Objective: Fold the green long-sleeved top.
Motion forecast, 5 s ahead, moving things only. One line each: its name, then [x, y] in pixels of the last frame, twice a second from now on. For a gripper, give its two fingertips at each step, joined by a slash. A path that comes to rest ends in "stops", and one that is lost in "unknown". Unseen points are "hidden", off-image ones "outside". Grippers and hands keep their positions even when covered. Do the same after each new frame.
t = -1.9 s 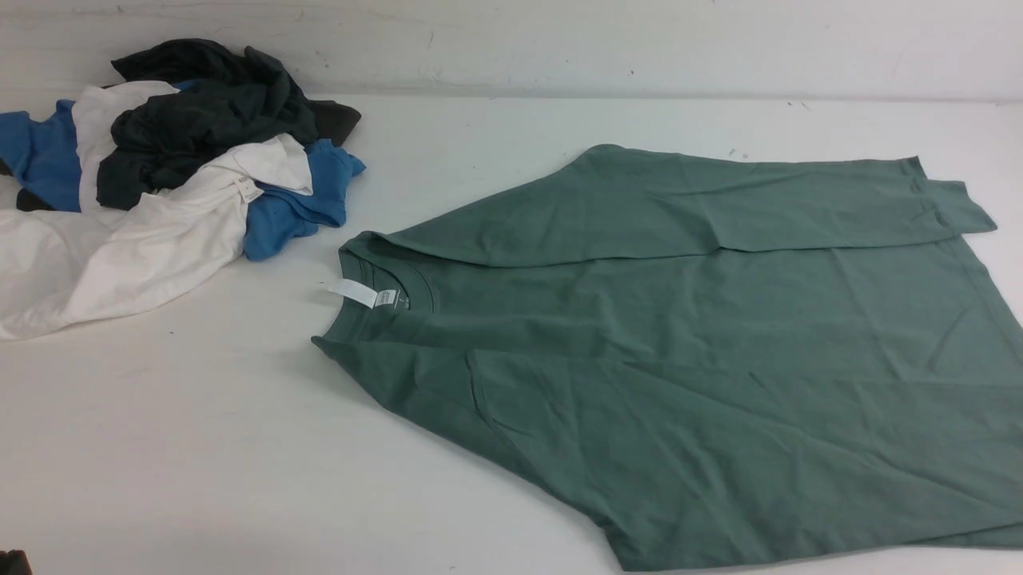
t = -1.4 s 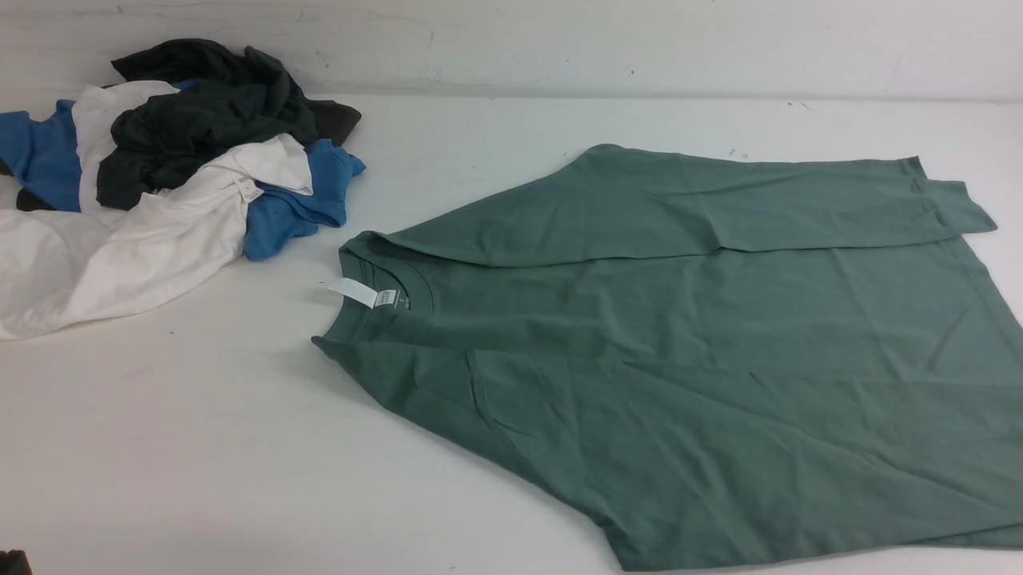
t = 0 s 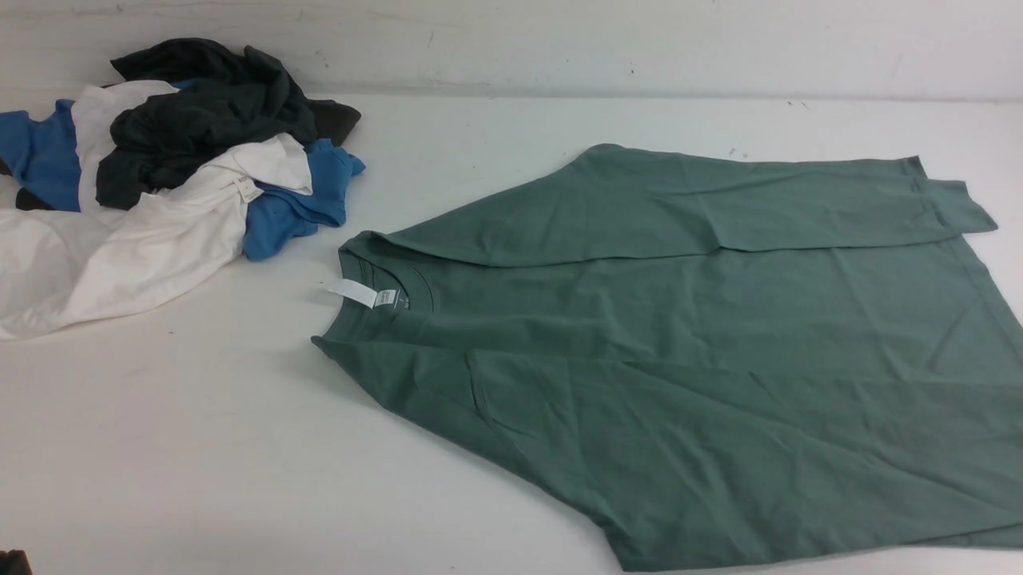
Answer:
green long-sleeved top: [739, 351] [739, 351] [739, 351] [739, 351] [744, 345] [751, 331] [748, 342] stops
robot's right gripper: outside outside outside outside outside outside [954, 190]/[979, 194] [999, 169]/outside [972, 186]/[1001, 198] [964, 192]/[967, 193] outside

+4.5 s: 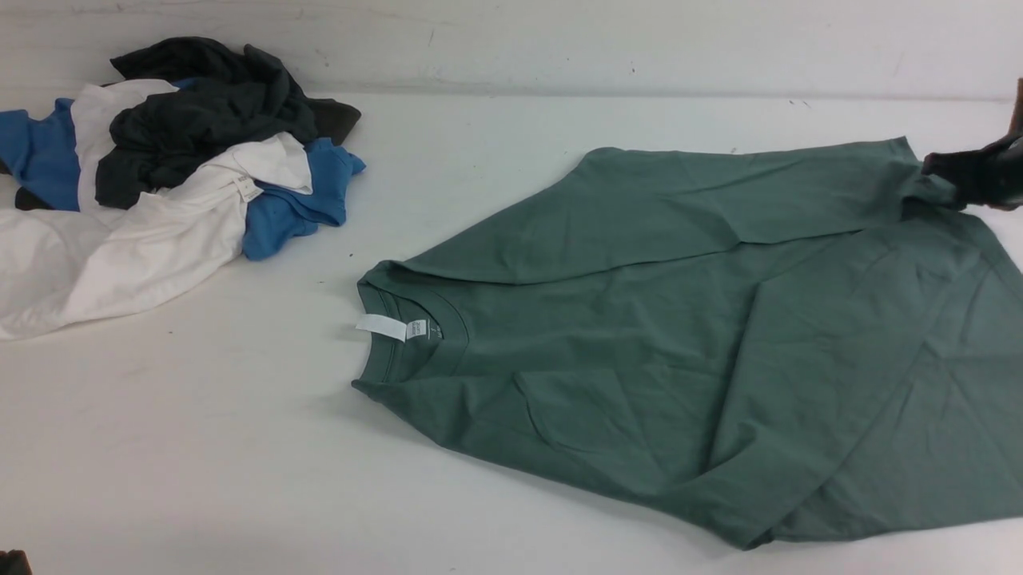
green long-sleeved top: [748, 342] [751, 344] [755, 346] [758, 348] [758, 348] [758, 348] [758, 348] [758, 348] [758, 348] [706, 363] [654, 378]
robot's left gripper: [20, 572]/[20, 572] [20, 572]/[20, 572] [20, 572]/[20, 572] [20, 572]/[20, 572] [78, 522]/[78, 522] [237, 540]/[237, 540] [366, 455]/[366, 455] [377, 381]/[401, 381] [371, 392]/[420, 391] [318, 410]/[321, 410] [191, 367]/[195, 367]
robot's right gripper: [964, 192]/[967, 193] outside outside outside outside outside outside outside outside outside [980, 501]/[1012, 507]

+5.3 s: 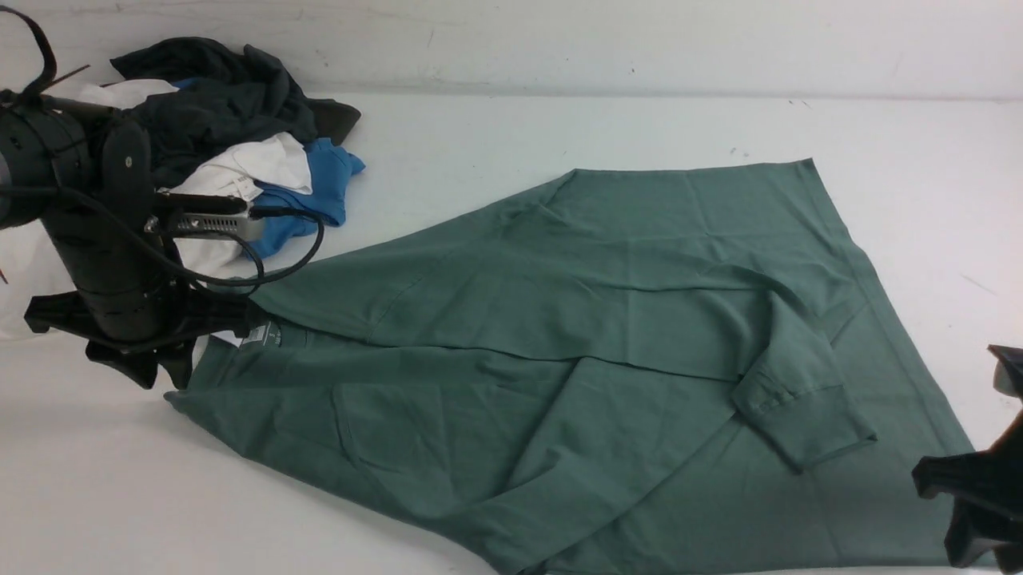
green long-sleeved top: [623, 387] [623, 387] [622, 387] [620, 388] [619, 388] [618, 387] [635, 406] [656, 415] [644, 336] [630, 318] [616, 299]
robot's left gripper: [159, 378]/[184, 379] [158, 410]/[206, 411] [199, 427]/[223, 426] [204, 422]/[210, 422] [203, 422]/[209, 422] [203, 422]/[209, 422] [191, 438]/[197, 439] [176, 415]/[182, 415] [219, 287]/[225, 286] [239, 256]/[244, 254] [241, 283]/[267, 274]
robot's right gripper: [960, 552]/[1002, 559] [955, 549]/[1002, 555] [971, 553]/outside [972, 573]/outside [973, 561]/outside [968, 557]/outside [990, 560]/[997, 561] outside outside [923, 168]/[929, 168] [849, 205]/[883, 205]

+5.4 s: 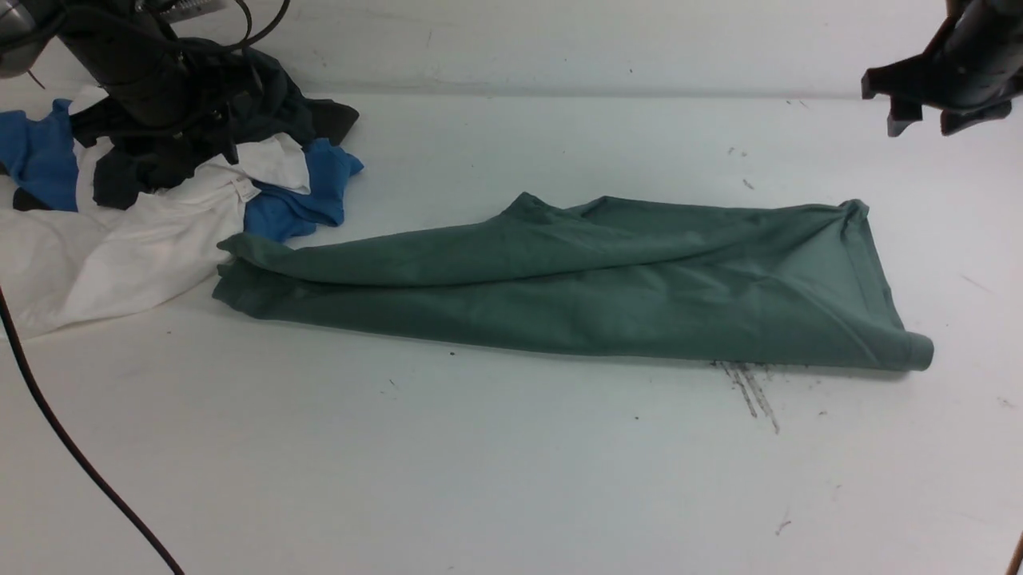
green long-sleeved top: [604, 284] [604, 284] [606, 286] [606, 286] [606, 286] [606, 286] [684, 321] [767, 362] [783, 372] stops
robot's left gripper: [197, 169]/[234, 158] [221, 194]/[257, 185] [240, 192]/[274, 181] [203, 218]/[242, 210] [195, 211]/[235, 203] [195, 212]/[235, 203] [188, 188]/[230, 179] [158, 121]/[203, 115] [176, 153]/[218, 148] [185, 166]/[227, 161] [185, 166]/[227, 160]
robot's right gripper: [894, 127]/[940, 126] [921, 301]/[973, 305] [910, 393]/[927, 393] outside [925, 331]/[953, 334] [877, 379]/[923, 384] [997, 431]/[1003, 430] outside [1021, 253]/outside [819, 331]/[854, 318] [825, 331]/[835, 327]

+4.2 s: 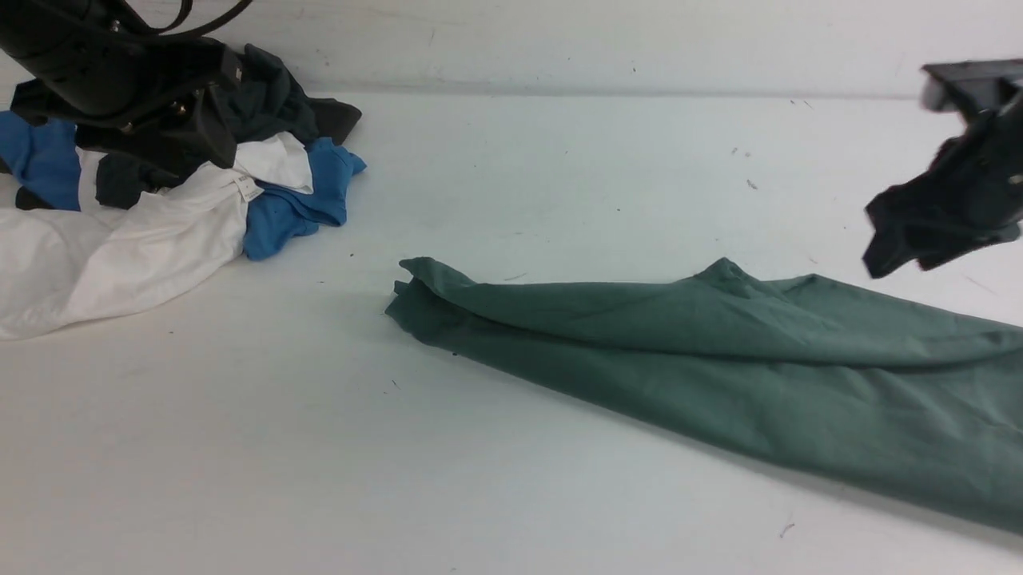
green long-sleeved top: [783, 372] [783, 372] [783, 372] [783, 372] [783, 371] [780, 364] [771, 353] stops
robot's left gripper: [183, 163]/[225, 157] [185, 166]/[227, 160] [185, 166]/[227, 160] [185, 166]/[227, 161] [194, 183]/[235, 178] [197, 189]/[237, 184] [197, 190]/[238, 184] [236, 218]/[276, 211] [353, 249]/[389, 246] [399, 264]/[439, 262] [416, 294]/[456, 291]
robot's right gripper: [885, 262]/[930, 257] [815, 347]/[849, 334] [830, 292]/[830, 292] [801, 310]/[807, 308] [788, 321]/[811, 313] [807, 285]/[808, 285] [814, 234]/[816, 234] [857, 208]/[880, 201] [935, 275]/[935, 275] [973, 451]/[973, 451] [949, 446]/[949, 446]

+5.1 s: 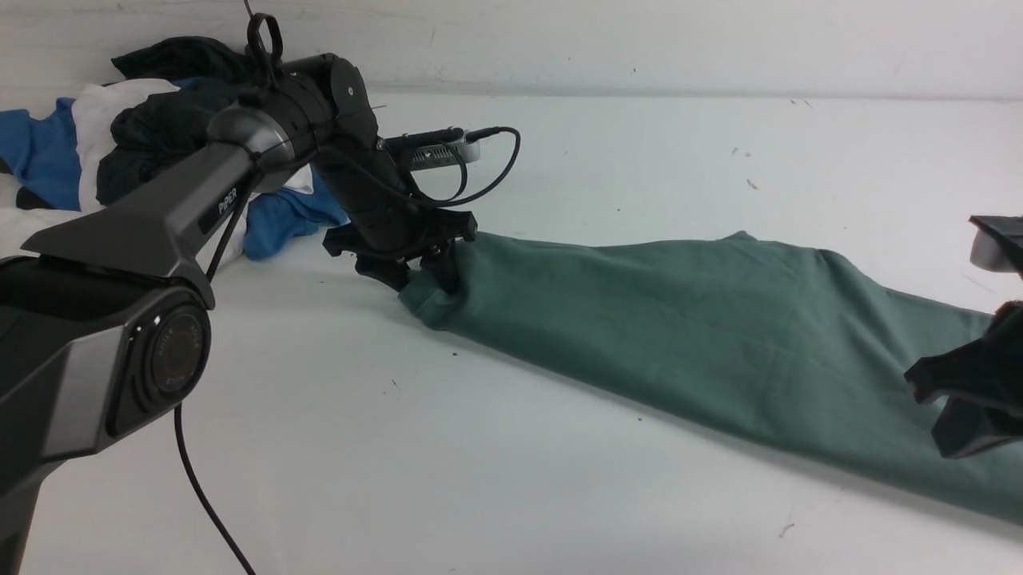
green long-sleeved top: [767, 348] [732, 340] [523, 307] [470, 308] [493, 320] stops
robot's left gripper: [418, 294]/[456, 292] [385, 242]/[393, 241] [192, 61]/[202, 57] [546, 169]/[555, 167] [611, 279]/[650, 275] [512, 131]/[525, 128] [514, 113]/[514, 113] [519, 111]/[519, 111] [474, 136]/[474, 136] [379, 270]/[379, 270] [215, 502]/[215, 502]
robot's right gripper: [948, 443]/[948, 443] [944, 431]/[944, 431] [925, 423]/[925, 423] [908, 411]/[908, 411] [890, 398]/[890, 398] outside outside outside outside outside outside

